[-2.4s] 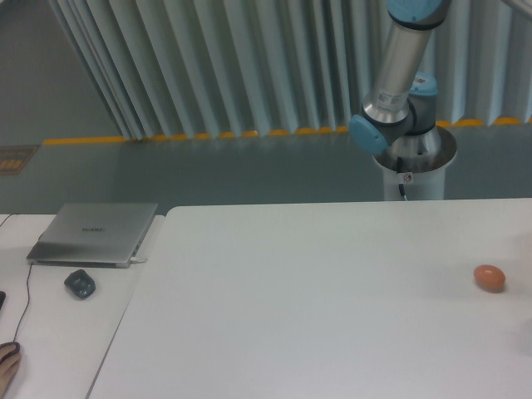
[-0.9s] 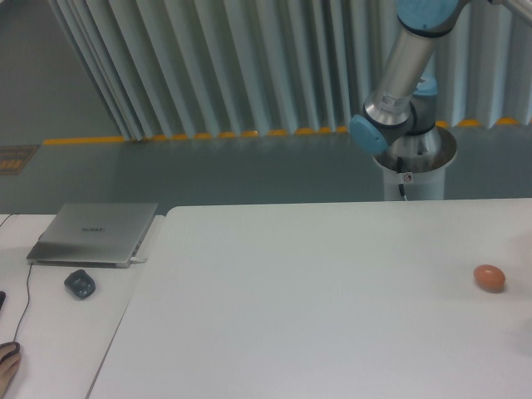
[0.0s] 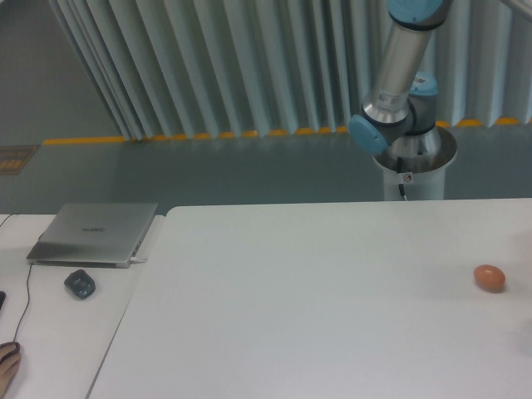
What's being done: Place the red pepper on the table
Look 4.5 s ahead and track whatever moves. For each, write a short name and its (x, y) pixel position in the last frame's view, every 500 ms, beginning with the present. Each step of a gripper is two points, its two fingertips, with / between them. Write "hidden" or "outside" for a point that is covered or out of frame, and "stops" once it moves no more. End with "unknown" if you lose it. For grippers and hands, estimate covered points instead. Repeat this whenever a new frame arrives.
red pepper: hidden hidden (498, 247) (433, 272) (412, 298) (409, 305) (410, 306) (415, 304) stops
gripper: outside outside (493, 257)/(485, 255) (425, 285)/(418, 282) (410, 310)/(402, 306) (406, 320)/(397, 316) (417, 322)/(387, 309) (421, 318)/(381, 299) (456, 299)/(422, 274) (502, 273)/(477, 240)

